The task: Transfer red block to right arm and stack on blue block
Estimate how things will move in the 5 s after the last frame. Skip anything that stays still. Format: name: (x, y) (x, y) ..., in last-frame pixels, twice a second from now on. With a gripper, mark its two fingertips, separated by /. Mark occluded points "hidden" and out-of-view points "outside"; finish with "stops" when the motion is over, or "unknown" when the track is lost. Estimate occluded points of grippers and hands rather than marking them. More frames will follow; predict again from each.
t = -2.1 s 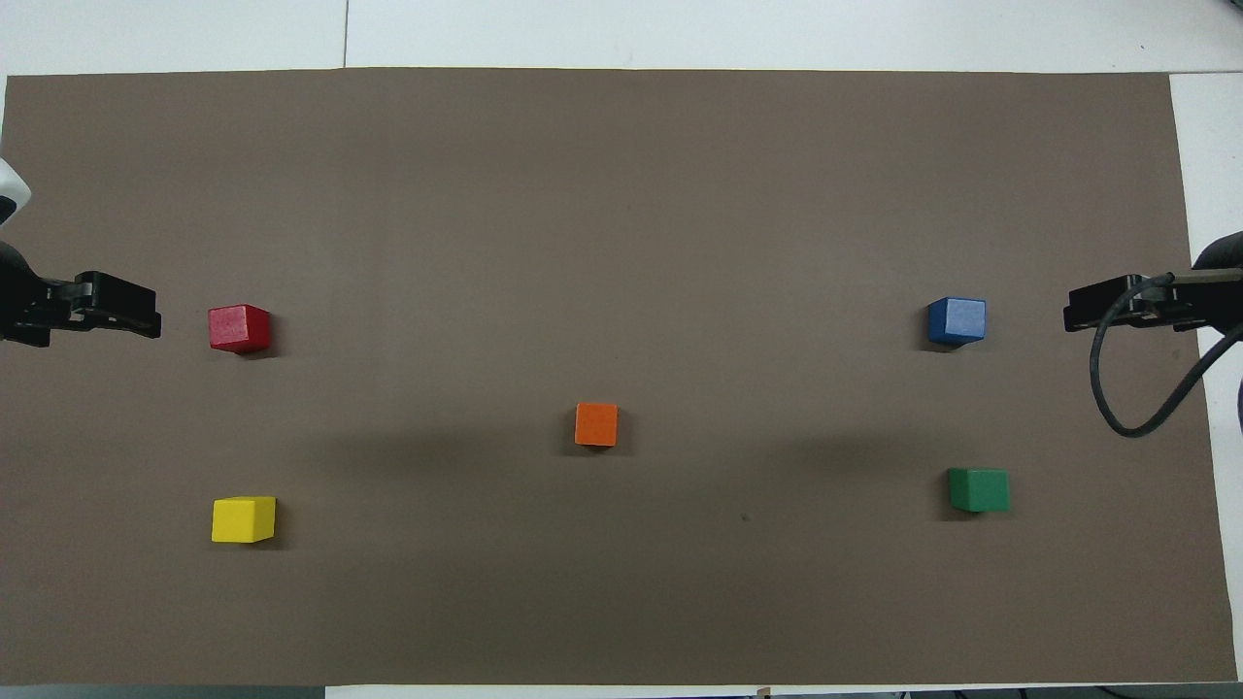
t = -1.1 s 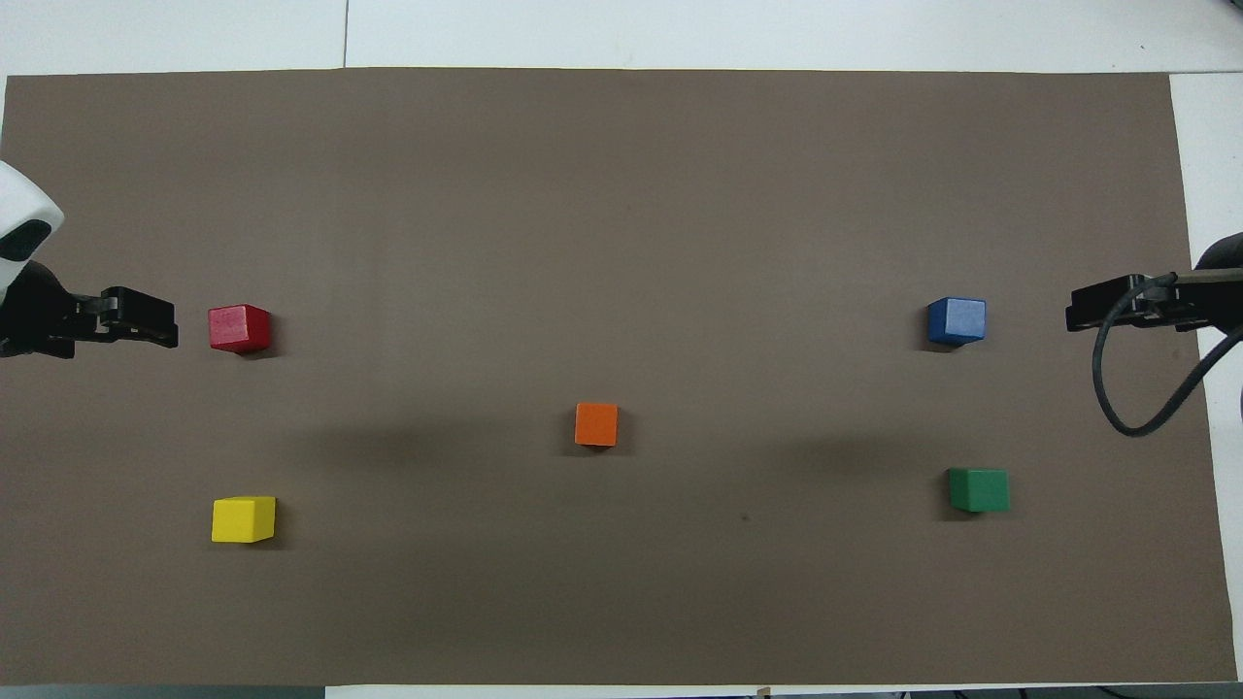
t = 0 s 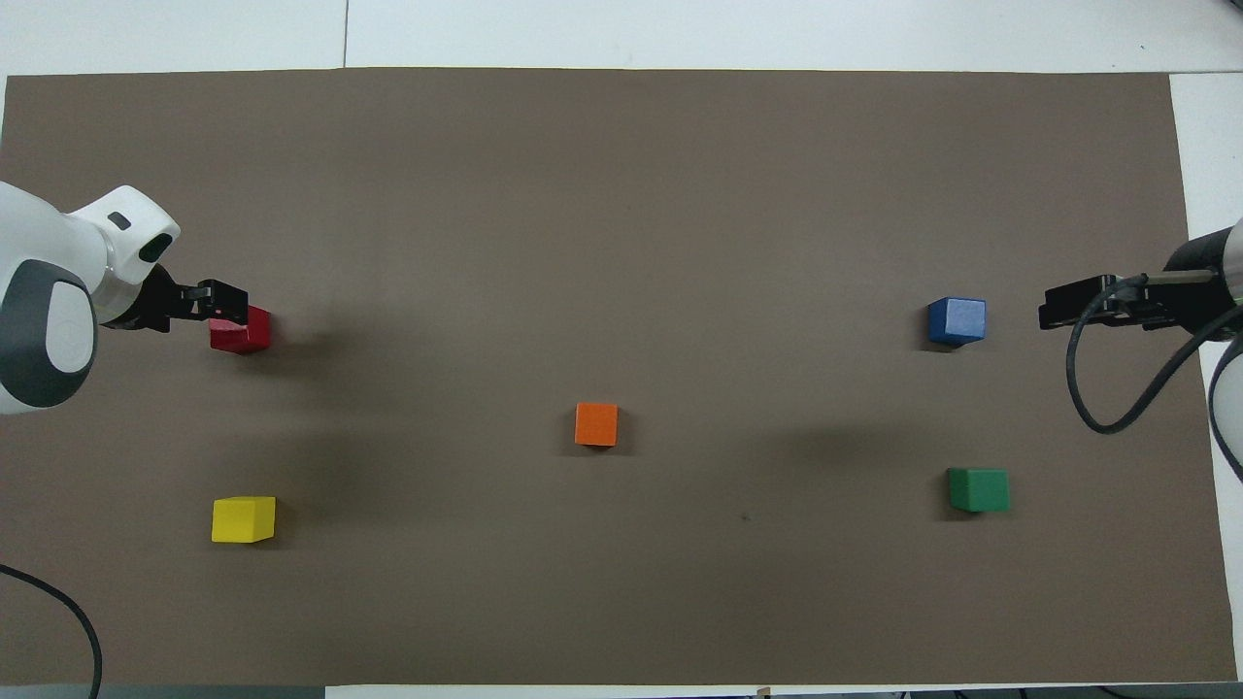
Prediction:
red block: (239, 328) (239, 328) (240, 330) (240, 332) (277, 332) (344, 336) (451, 335) (548, 327) (603, 337) (639, 346) (651, 351)
robot's left gripper: (240, 314)/(166, 321) (268, 320)/(199, 328) (265, 326)/(218, 332) (267, 326)/(229, 338) (289, 326)/(256, 358) (352, 314)/(335, 365) (474, 307)/(468, 364) (568, 297)/(575, 352) (611, 302)/(622, 356) (651, 316)/(663, 370) (660, 320)/(673, 374)
robot's right gripper: (1142, 318)/(1046, 316) (1004, 314)/(946, 303) (890, 257)/(888, 227) (814, 298)/(852, 274) (768, 339)/(821, 322) (713, 349)/(763, 334) (681, 346)/(730, 334) (638, 348)/(682, 335) (635, 347)/(679, 338) (626, 347)/(666, 342) (627, 344)/(664, 339)

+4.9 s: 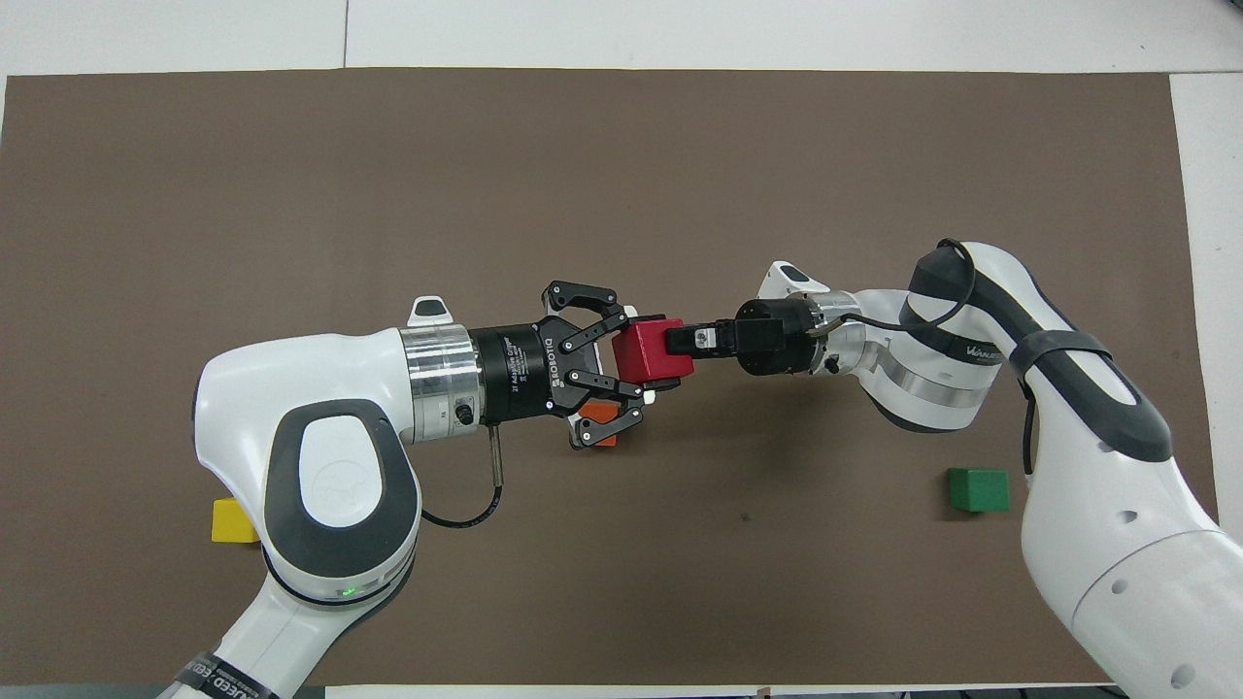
red block: (653, 351) (645, 351) (645, 351) (636, 357) (634, 351) (630, 335) (654, 279) (756, 251) (879, 281) (961, 326) (991, 333)
robot's left gripper: (661, 320)/(673, 374) (653, 320)/(665, 373) (652, 319)/(665, 373) (638, 300)/(660, 390) (604, 277)/(631, 367) (452, 244)/(474, 332) (358, 297)/(346, 386) (272, 327)/(208, 385) (241, 369)/(154, 382) (184, 335)/(81, 334) (174, 328)/(69, 327)
robot's right gripper: (627, 345)/(665, 340) (628, 338)/(653, 336) (628, 338)/(653, 336) (626, 331)/(645, 329) (626, 327)/(645, 325) (629, 321)/(646, 319) (653, 261)/(660, 249) (765, 239)/(752, 221) (905, 265)/(871, 253) (985, 310)/(943, 303) (1015, 318)/(974, 310)

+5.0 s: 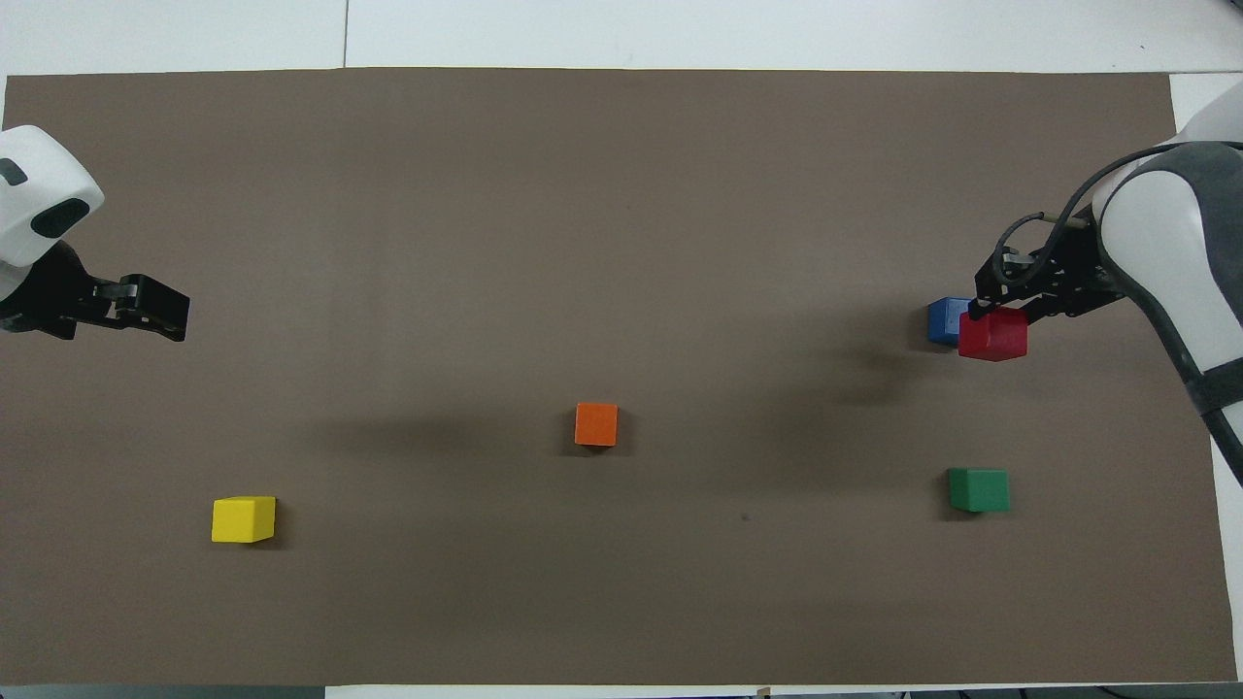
red block: (992, 334) (980, 319) (987, 314) (990, 310) (982, 309) stops
robot's left gripper: (174, 328)/(68, 327) (186, 330)/(82, 328) (179, 321)/(79, 327) (189, 318)/(90, 321) (193, 318)/(94, 321) (193, 318)/(94, 321) (193, 318)/(94, 321) (193, 318)/(94, 321) (192, 318)/(93, 321) (171, 317)/(70, 322) (152, 324)/(46, 330)
robot's right gripper: (1016, 319)/(975, 311) (1002, 304)/(962, 296) (1011, 301)/(971, 291) (1016, 297)/(976, 288) (1007, 296)/(967, 287) (1002, 297)/(961, 290) (1002, 296)/(961, 288) (1019, 296)/(951, 283) (1041, 276)/(968, 263) (1143, 234)/(1053, 222) (1232, 284)/(1125, 275)

